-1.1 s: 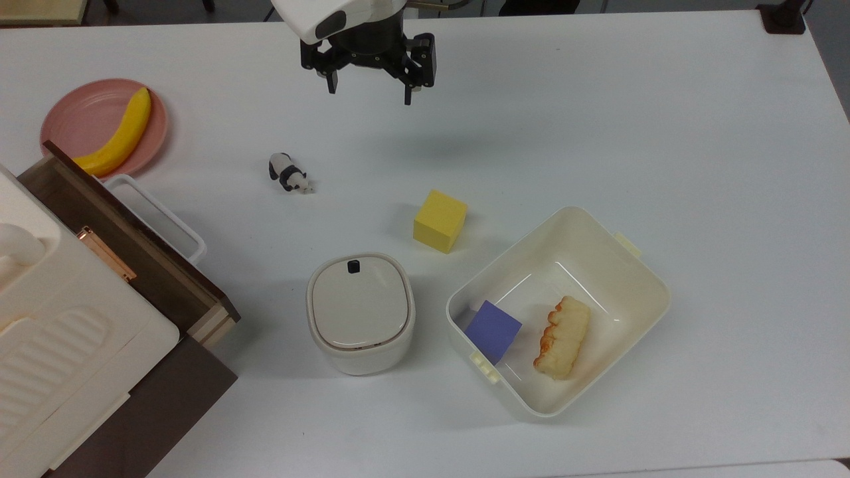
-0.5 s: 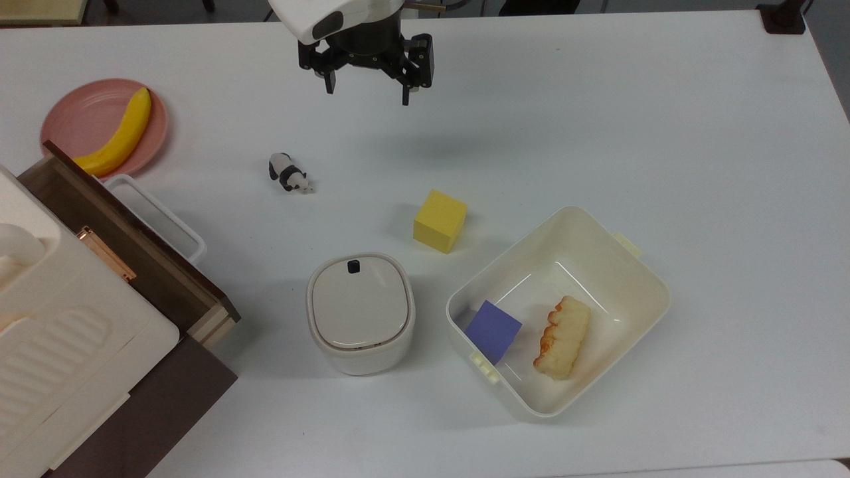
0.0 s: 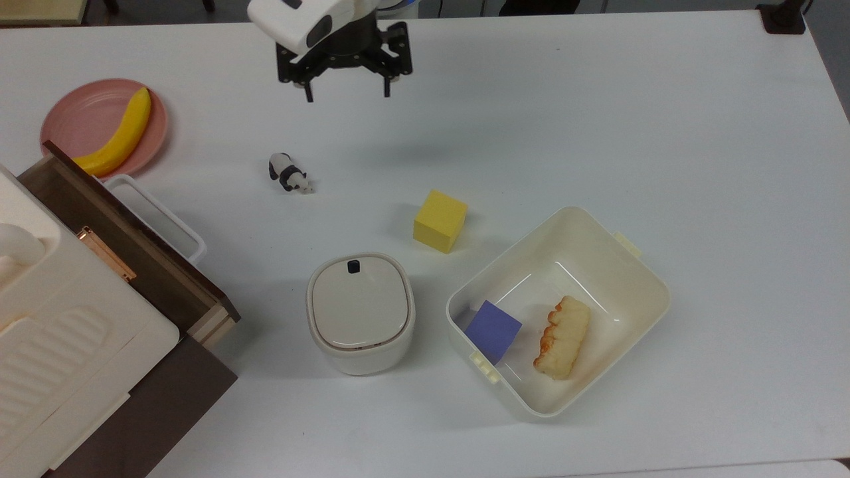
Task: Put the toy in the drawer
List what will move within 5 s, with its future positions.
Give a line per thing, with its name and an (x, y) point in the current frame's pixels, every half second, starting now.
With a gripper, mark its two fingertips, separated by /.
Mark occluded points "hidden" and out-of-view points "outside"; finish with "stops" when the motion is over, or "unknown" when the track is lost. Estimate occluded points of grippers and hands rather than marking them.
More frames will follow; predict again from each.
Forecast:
black and white panda toy: (290, 173) (290, 173) (290, 173) (290, 173) (290, 173) (289, 172) (285, 174) (254, 183) (177, 192) (113, 212) hidden
gripper: (311, 96)/(381, 90) (282, 129)/(342, 115) (261, 158)/(305, 138) (268, 167)/(308, 144) (274, 179)/(307, 160) (282, 177)/(300, 166) (276, 179)/(292, 169) (242, 179)/(264, 171) (151, 180)/(181, 175) (90, 219)/(117, 216) (85, 229)/(167, 218)

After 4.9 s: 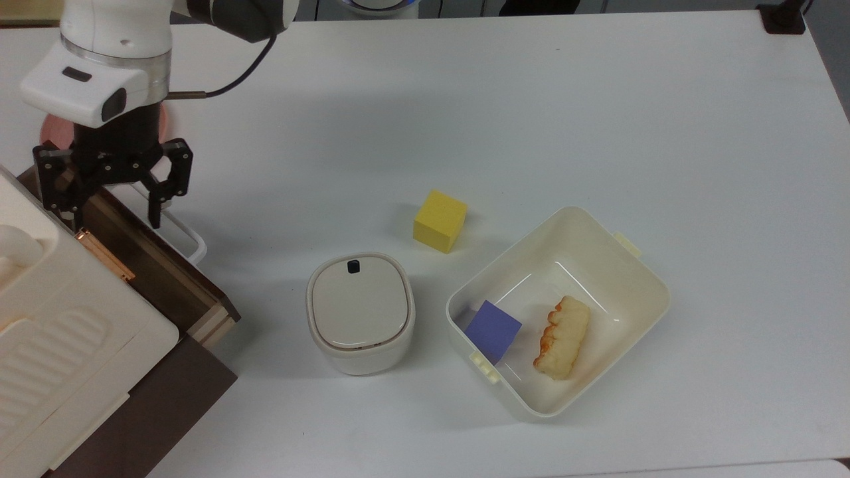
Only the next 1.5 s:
gripper: (82, 231)/(151, 223) (197, 186)/(271, 173) (281, 137)/(351, 143) (299, 112)/(370, 120)

